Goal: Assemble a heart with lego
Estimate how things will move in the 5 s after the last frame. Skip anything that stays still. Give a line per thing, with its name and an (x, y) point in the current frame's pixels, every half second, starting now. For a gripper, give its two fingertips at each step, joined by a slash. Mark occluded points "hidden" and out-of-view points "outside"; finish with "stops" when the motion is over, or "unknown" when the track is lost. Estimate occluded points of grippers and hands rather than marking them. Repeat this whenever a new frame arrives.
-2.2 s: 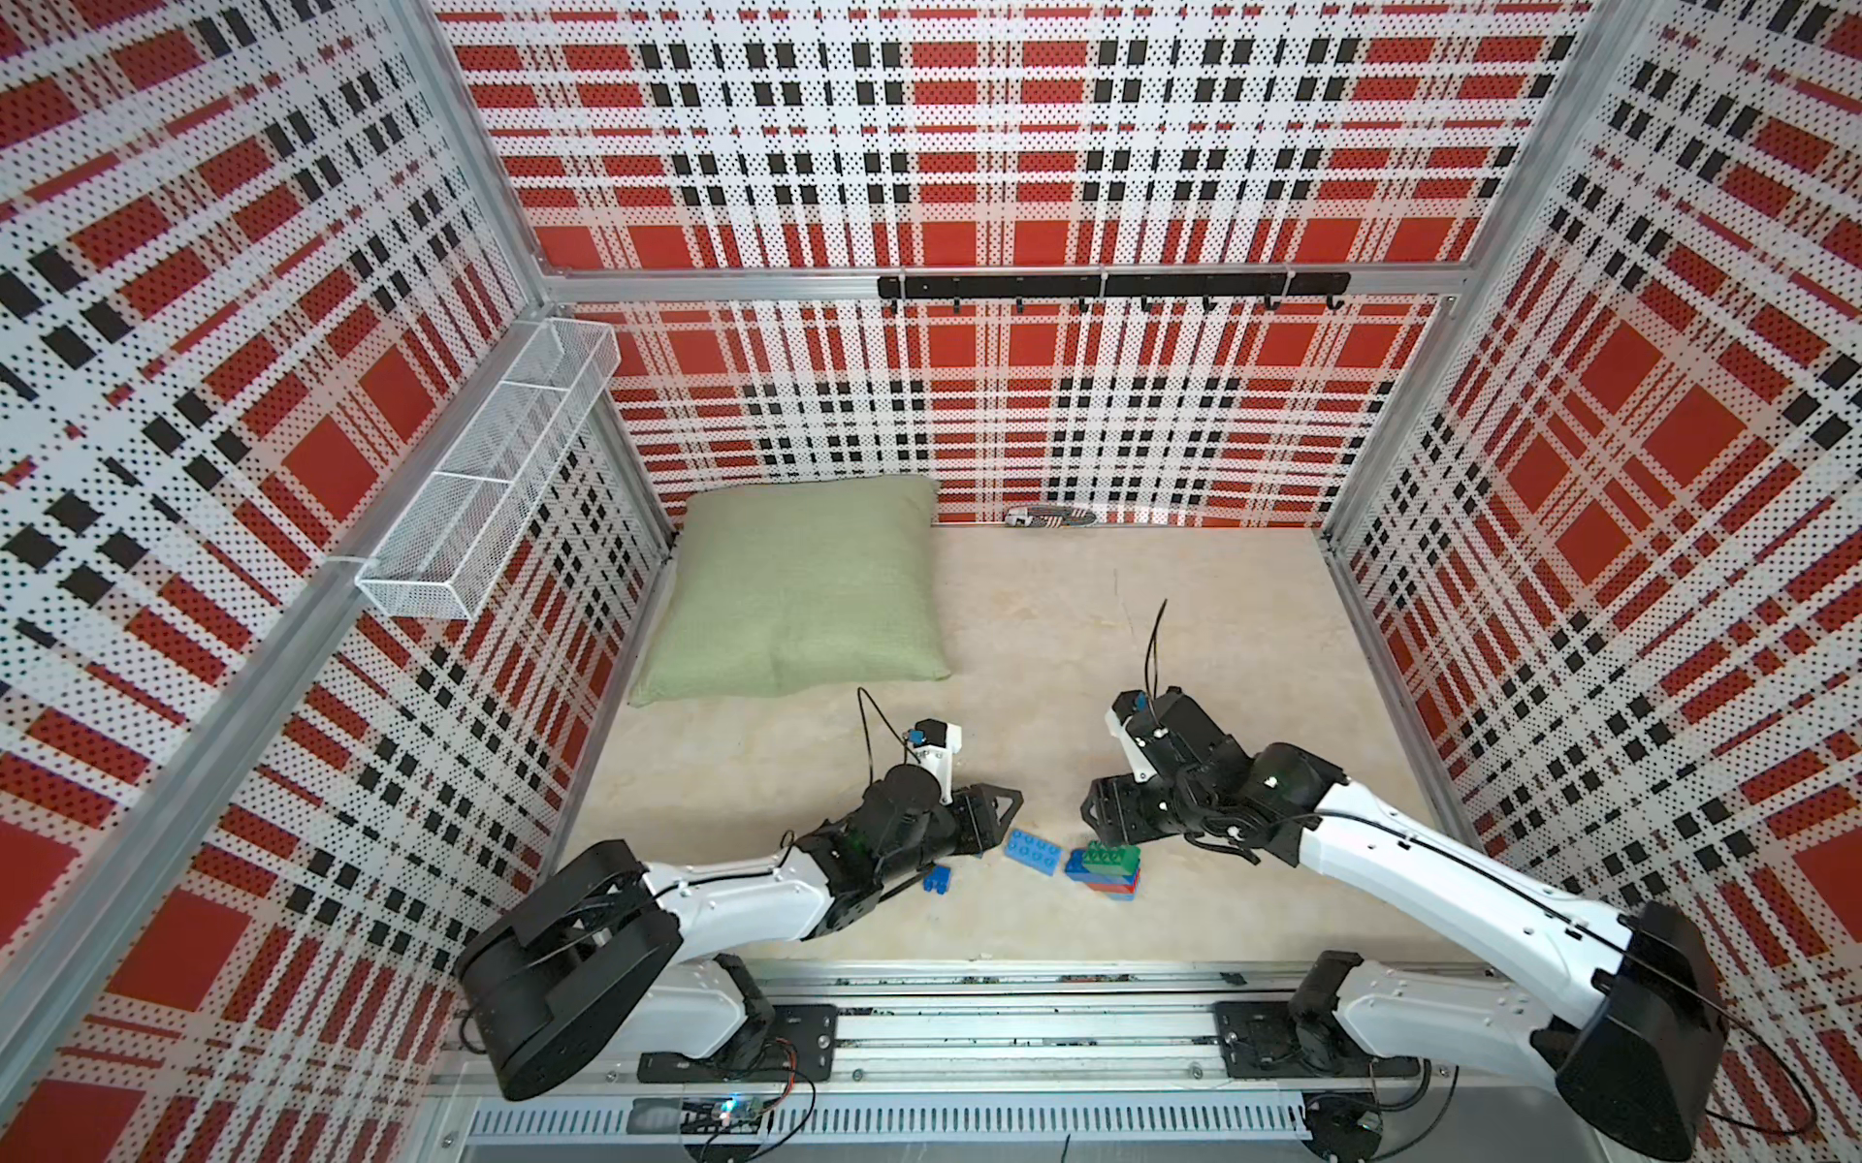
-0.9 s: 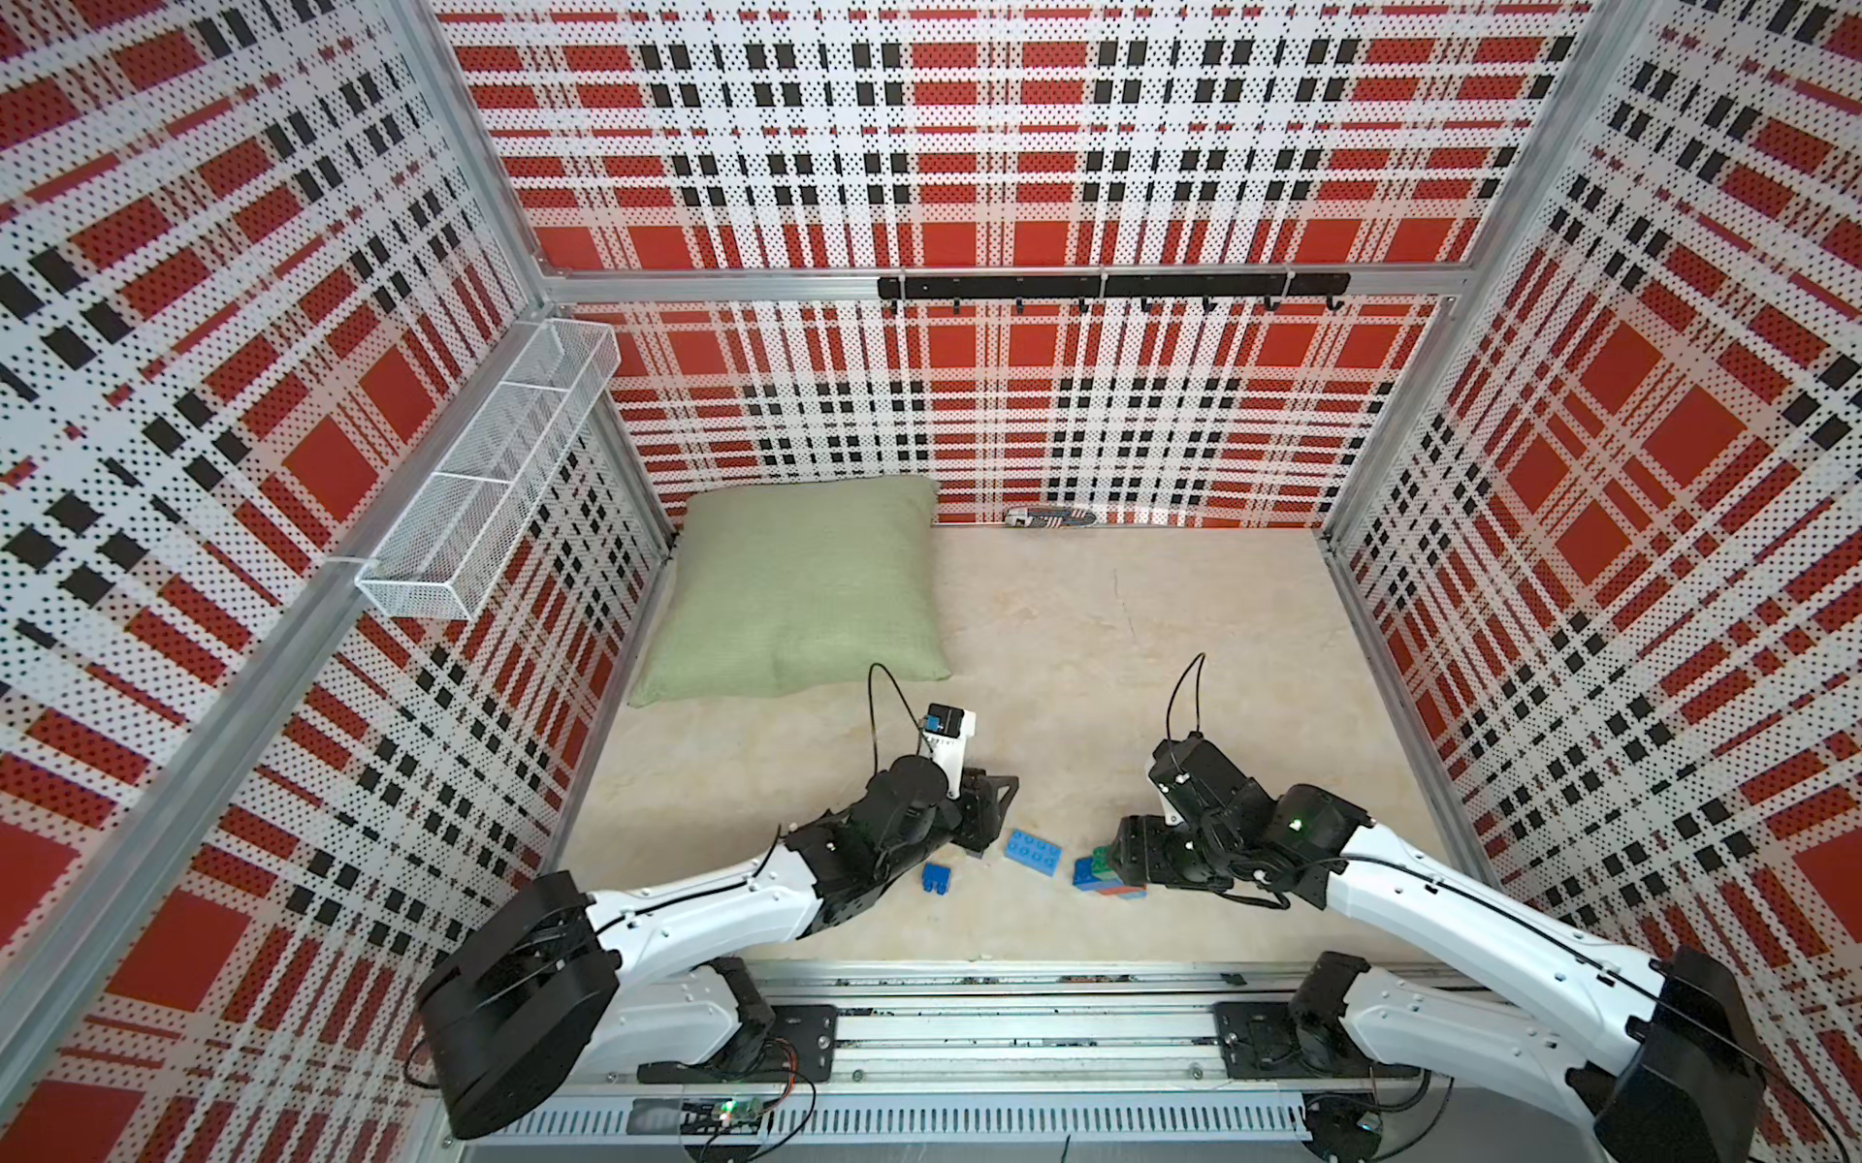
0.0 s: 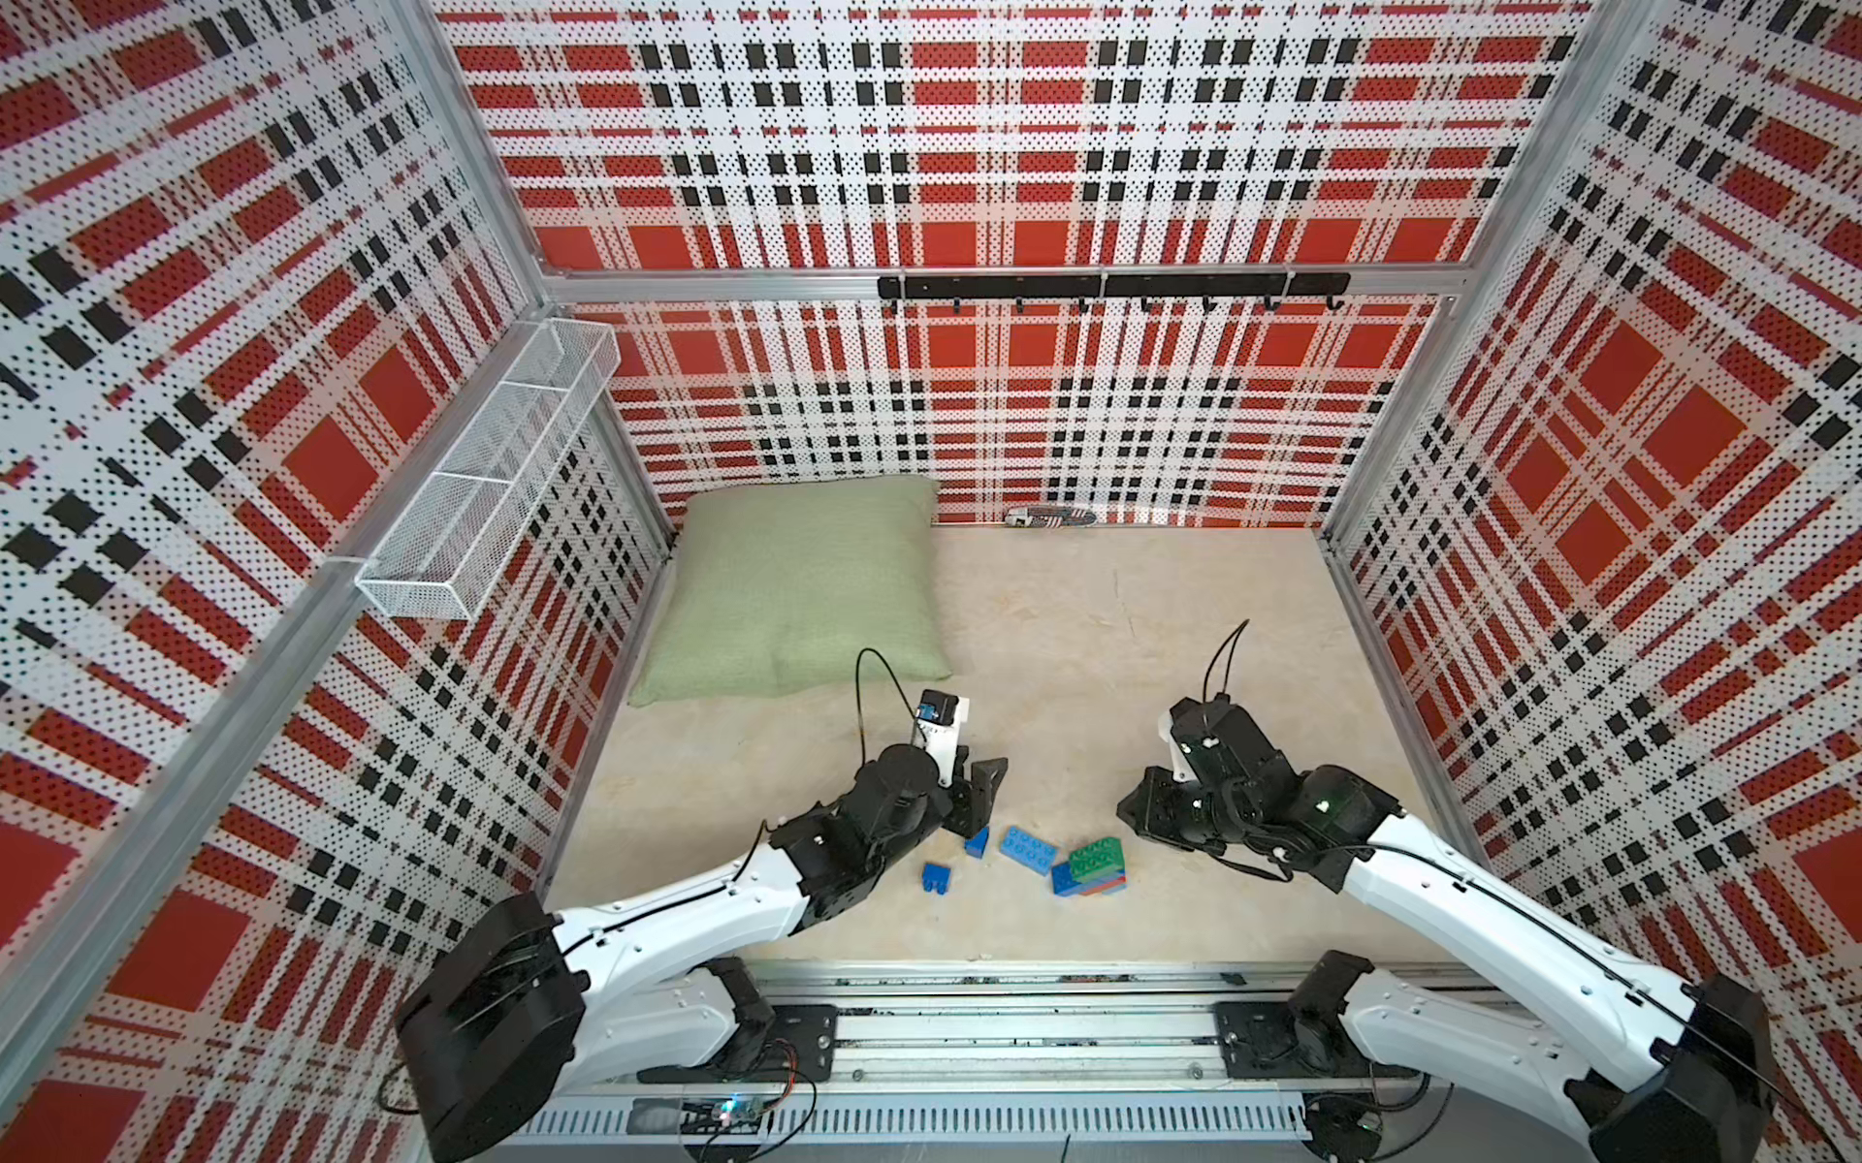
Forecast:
green, blue and red lego assembly: (1091, 866) (1088, 869) (1082, 866) (1073, 864) (1068, 867) (1072, 866) (1095, 847) (1117, 828) (1114, 806) (1094, 784) (1082, 770)
long light blue lego brick: (1027, 849) (1027, 849) (1027, 849) (1025, 847) (1024, 846) (1025, 846) (1031, 846) (1036, 846) (1035, 825) (1030, 789) (1030, 768)
robot's left gripper: (966, 750)/(1004, 763) (957, 748)/(995, 761) (954, 758)/(993, 773) (953, 760)/(994, 781) (955, 759)/(997, 782) (954, 764)/(998, 788) (976, 774)/(1021, 813) (1025, 808)/(1060, 861) (1011, 836)/(1034, 873) (1013, 819)/(1028, 842) (999, 762)/(1018, 783)
robot's right gripper: (1119, 810)/(1130, 813) (1102, 857)/(1131, 867) (1091, 855)/(1121, 864) (1081, 831)/(1110, 837) (1069, 835)/(1093, 839) (1071, 841)/(1090, 843) (1106, 809)/(1122, 814) (1143, 794)/(1157, 801) (1141, 767)/(1151, 776) (1123, 742)/(1129, 751) (1112, 752)/(1116, 761)

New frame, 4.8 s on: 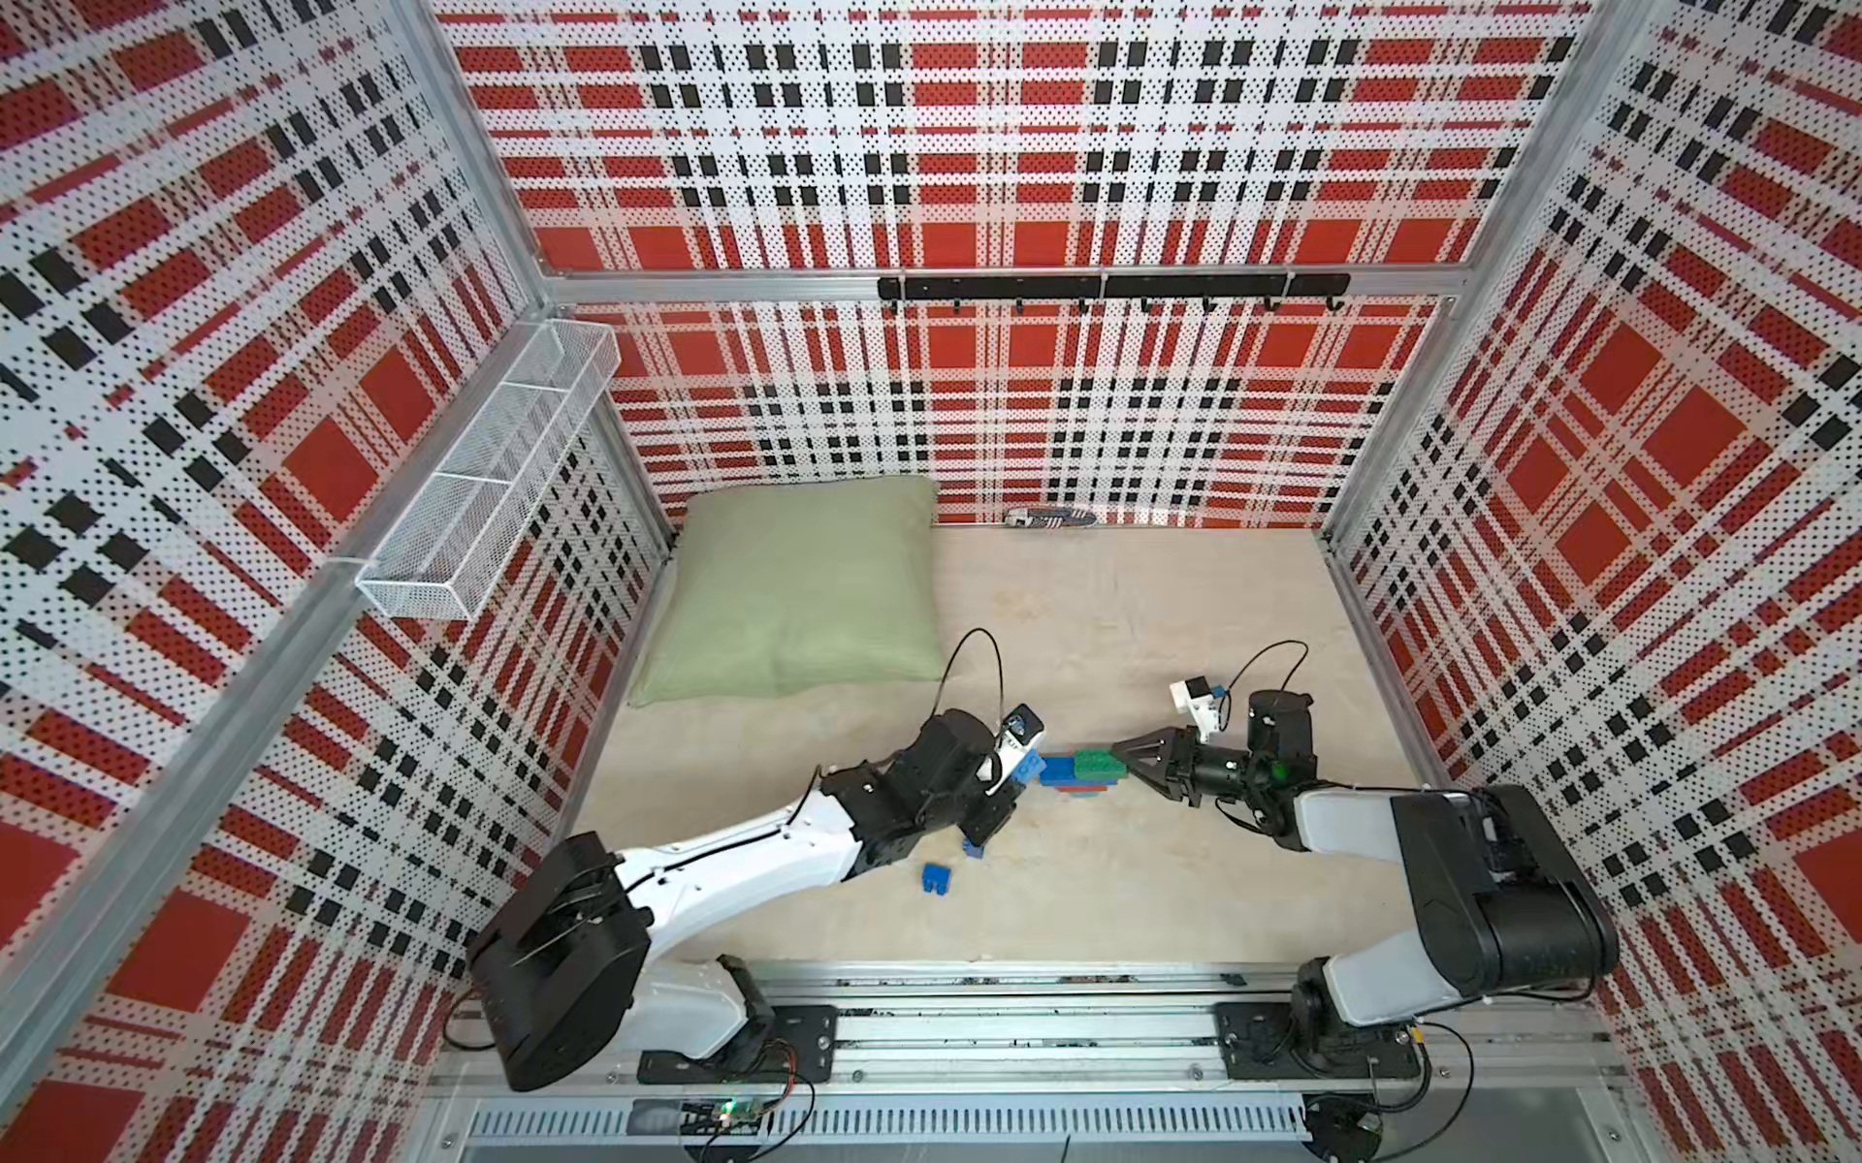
long light blue lego brick: (1027, 768) (1034, 769) (1041, 770) (1047, 770) (1050, 770) (1053, 764) (1056, 762) (1065, 753) stops
robot's left gripper: (1002, 769)/(1021, 790) (996, 755)/(1013, 776) (1006, 762)/(1021, 786) (1020, 768)/(1032, 793) (1025, 763)/(1035, 788) (1027, 757)/(1036, 782) (1032, 759)/(1040, 784) (1038, 752)/(1048, 775) stops
robot's right gripper: (1115, 750)/(1119, 758) (1117, 753)/(1125, 766) (1115, 748)/(1127, 762) (1106, 741)/(1119, 754) (1098, 752)/(1113, 762) (1093, 737)/(1106, 745) stops

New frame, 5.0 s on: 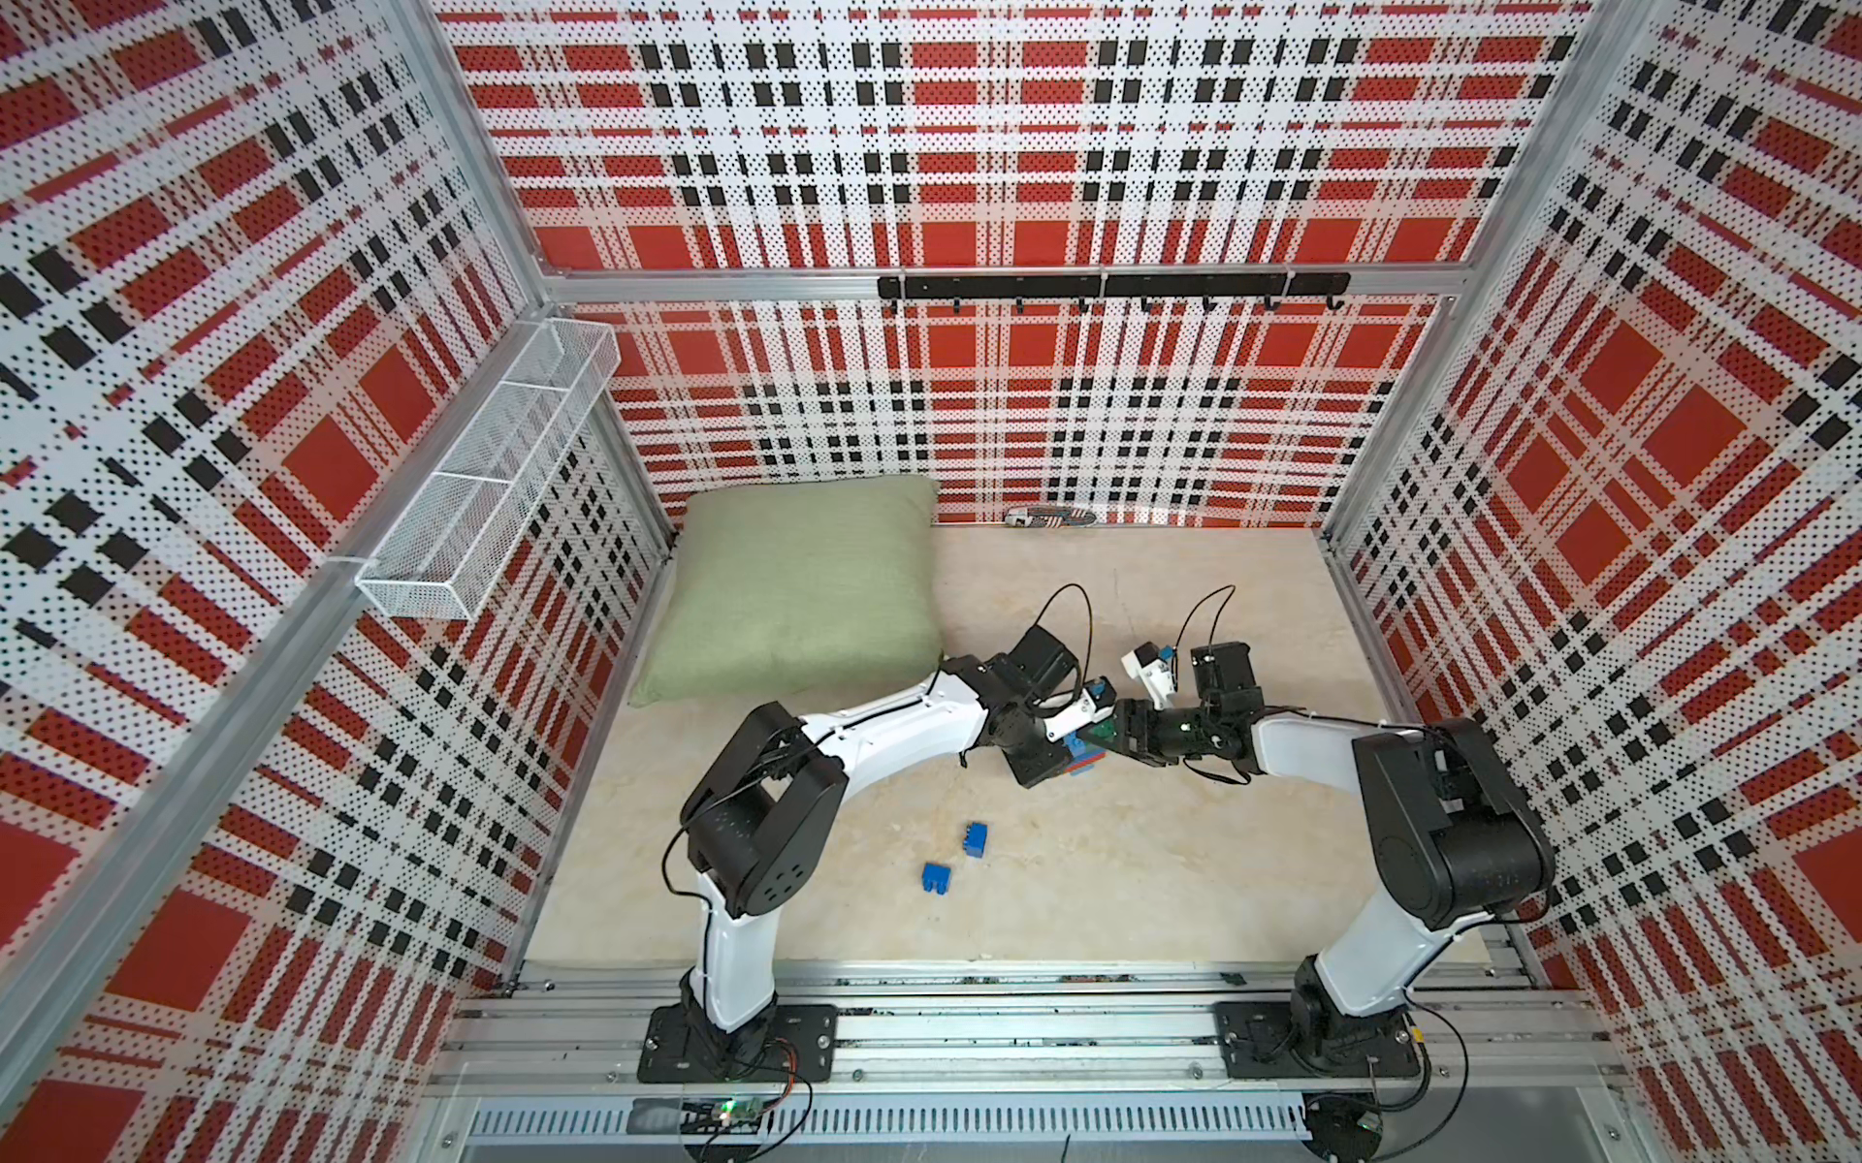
robot's left gripper: (1044, 743)/(1061, 775) (1021, 701)/(1047, 726) (1044, 721)/(1066, 742) (1054, 713)/(1076, 736) (1056, 713)/(1078, 737) (1060, 702)/(1082, 728) (1040, 685)/(1072, 712) (963, 787)/(1008, 803) (954, 842)/(999, 855) (1017, 827)/(1063, 844) (1045, 826)/(1091, 848)
robot's right gripper: (1079, 734)/(1101, 743) (1079, 734)/(1102, 744) (1079, 734)/(1102, 744) (1088, 729)/(1110, 740) (1090, 728)/(1112, 738) (1095, 721)/(1117, 732) (1095, 725)/(1120, 741) (1118, 721)/(1154, 740) (1141, 737)/(1185, 751) (1143, 747)/(1189, 761) (1140, 773)/(1186, 786)

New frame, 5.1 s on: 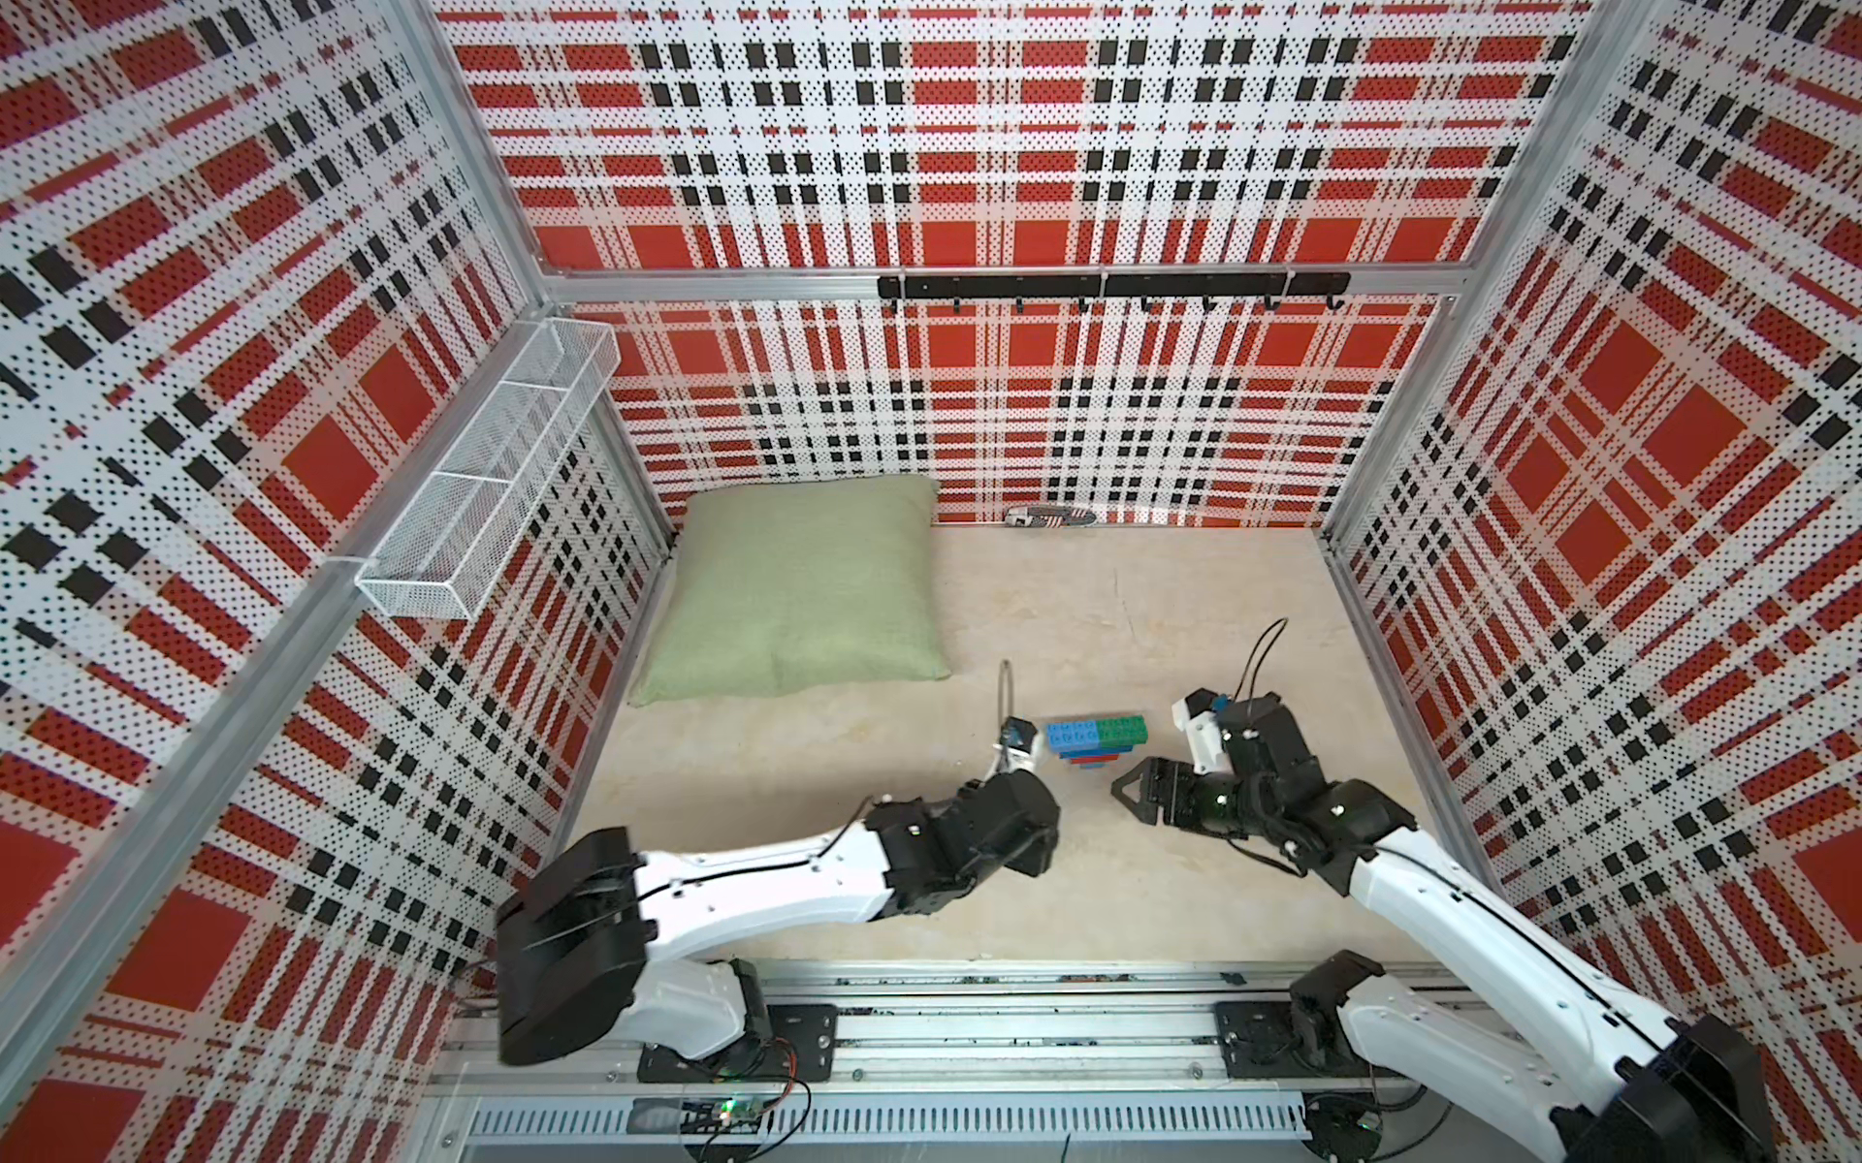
small blue lego brick: hidden hidden hidden hidden hidden (1074, 776) (1065, 746) (1056, 715) (1068, 720) stops
robot's left gripper: (1009, 800)/(1057, 815) (886, 766)/(929, 761) (876, 760)/(916, 753) (886, 759)/(924, 754) (977, 770)/(1014, 804) (1067, 757)/(1090, 800) (1079, 769)/(1085, 785) (1055, 711)/(1066, 733) (1068, 704)/(1076, 726) (1068, 722)/(1074, 744) (1068, 721)/(1073, 743)
robot's right gripper: (1115, 788)/(1161, 799) (984, 818)/(1032, 830) (991, 827)/(1028, 836) (1003, 826)/(1023, 830) (1067, 759)/(1082, 764) (1075, 767)/(1084, 773) (1076, 764)/(1083, 771) (1127, 709)/(1146, 729) (1127, 728)/(1159, 750) stops

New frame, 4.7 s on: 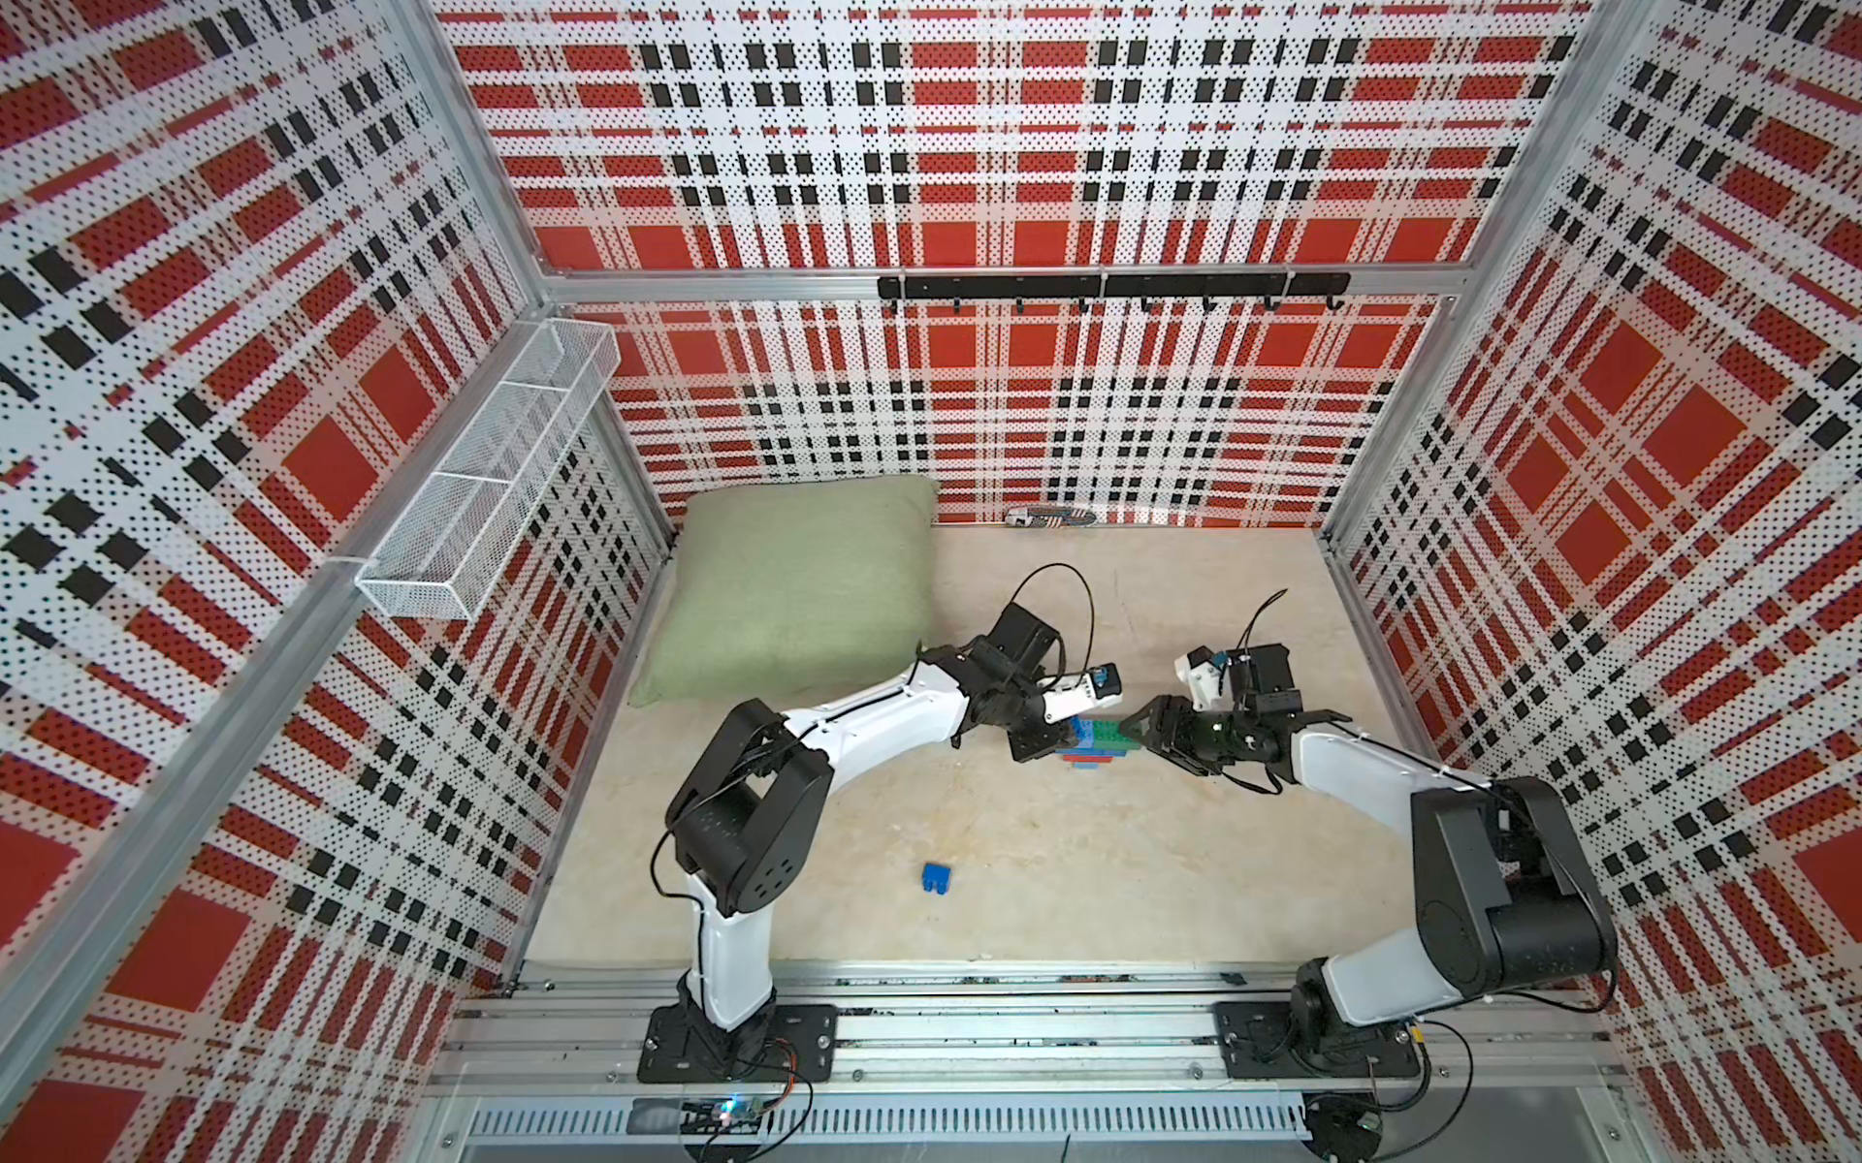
robot's left gripper: (1068, 722)/(1074, 744) (1065, 722)/(1069, 744) (1061, 719)/(1065, 741) (1061, 715)/(1064, 737) (1061, 711)/(1064, 732) (1069, 709)/(1072, 730) (1071, 704)/(1075, 732) (1058, 655)/(1081, 703) (941, 833)/(993, 847) (916, 867)/(960, 869) (936, 862)/(976, 870)
robot's right gripper: (1122, 728)/(1150, 745) (1120, 714)/(1148, 728) (1117, 725)/(1146, 737) (1114, 727)/(1140, 738) (1113, 721)/(1138, 732) (1114, 721)/(1140, 731) (1115, 720)/(1140, 730) (1116, 698)/(1149, 710) (1114, 758)/(1155, 761) (1116, 770)/(1158, 774) (1119, 773)/(1160, 777)

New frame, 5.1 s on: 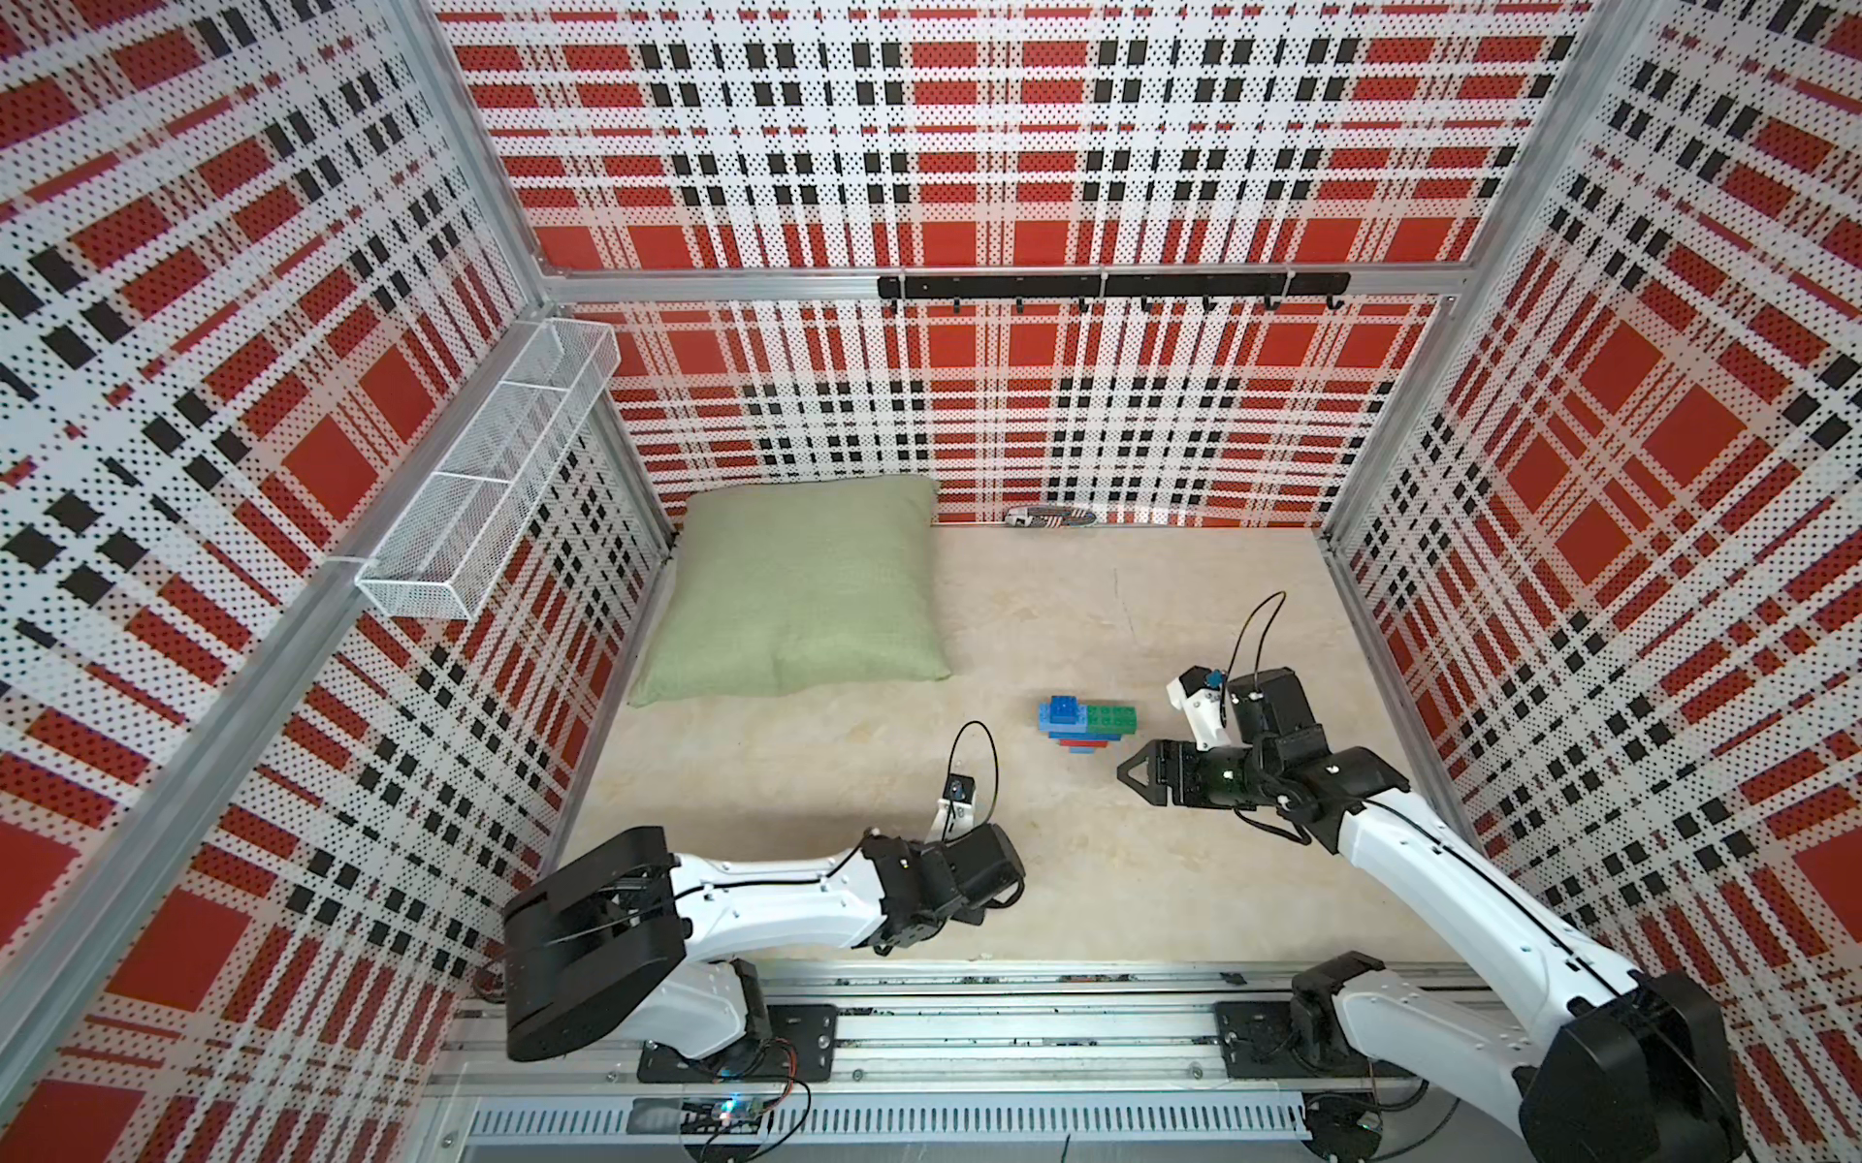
small blue lego brick: hidden hidden hidden (1040, 719) (1079, 712) (1079, 712) (1086, 705) (1100, 700) (1114, 699) stops
robot's left gripper: (935, 864)/(979, 874) (952, 880)/(980, 890) (965, 810)/(990, 811) (1041, 716)/(1055, 709) (1066, 712)/(1076, 703) (1072, 713)/(1081, 704) (1048, 691)/(1062, 681) (1051, 701)/(1078, 721) (1102, 696)/(1136, 723) stops
robot's right gripper: (1119, 774)/(1161, 777) (1122, 780)/(1165, 783) (1127, 764)/(1165, 759) (1077, 754)/(1100, 717) (1064, 733)/(1081, 689) (1060, 730)/(1068, 699) (1066, 712)/(1072, 695) (1103, 693)/(1107, 697) (1122, 678)/(1123, 687) stops

